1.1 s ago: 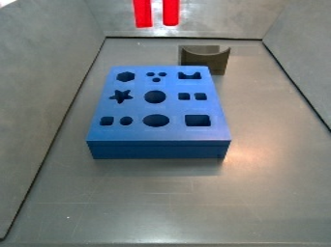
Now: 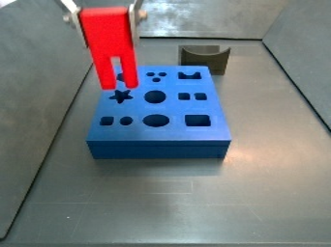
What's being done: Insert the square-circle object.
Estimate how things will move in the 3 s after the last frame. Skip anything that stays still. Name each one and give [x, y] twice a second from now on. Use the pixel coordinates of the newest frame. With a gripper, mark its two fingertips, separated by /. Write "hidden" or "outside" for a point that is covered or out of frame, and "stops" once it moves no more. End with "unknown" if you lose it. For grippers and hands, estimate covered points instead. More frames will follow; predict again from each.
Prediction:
red square-circle peg: [110, 45] [111, 71] [109, 89] [110, 99] [112, 108] [117, 122] [118, 127]
blue board with holes: [159, 110] [159, 110] [159, 110] [159, 111] [159, 113] [164, 120] [165, 122]
robot gripper: [87, 47]/[135, 46] [89, 73]/[134, 73] [88, 89]/[131, 88] [89, 98]/[130, 98] [92, 107]/[133, 108] [98, 120]/[137, 123] [99, 125]/[139, 128]

